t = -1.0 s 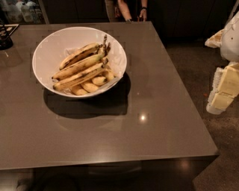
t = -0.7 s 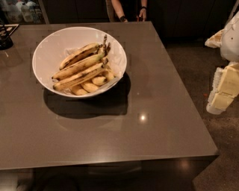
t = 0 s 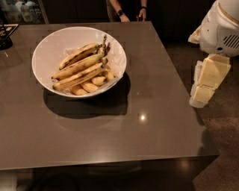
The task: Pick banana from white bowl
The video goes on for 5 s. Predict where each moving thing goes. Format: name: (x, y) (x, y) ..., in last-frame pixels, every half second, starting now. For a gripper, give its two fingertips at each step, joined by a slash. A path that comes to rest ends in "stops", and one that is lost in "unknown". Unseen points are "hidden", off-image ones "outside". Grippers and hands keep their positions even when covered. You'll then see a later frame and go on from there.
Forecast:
robot gripper: (196, 105)/(189, 41) (176, 102)/(166, 40) (161, 98)/(151, 36) (146, 92)/(136, 31) (128, 88)/(118, 27) (124, 89)/(116, 31) (121, 89)/(113, 35) (116, 88)/(108, 38) (112, 86)/(103, 38) (103, 84)/(94, 37) (99, 81)/(91, 38)

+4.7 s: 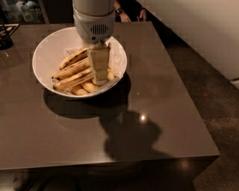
brown-spotted yellow banana: (80, 76) (80, 76) (80, 76) (80, 76) (80, 76) (80, 76) (80, 77) (81, 77) (83, 77) (86, 76) (90, 80)
robot gripper: (100, 83)/(91, 37) (99, 81)/(90, 38) (97, 79)/(89, 39) (95, 78)/(88, 42) (93, 81)/(87, 47) (92, 84)/(86, 51) (91, 86)/(86, 56) (91, 85)/(87, 62) (91, 81)/(89, 70) (95, 82)/(92, 70) (97, 86)/(96, 74)

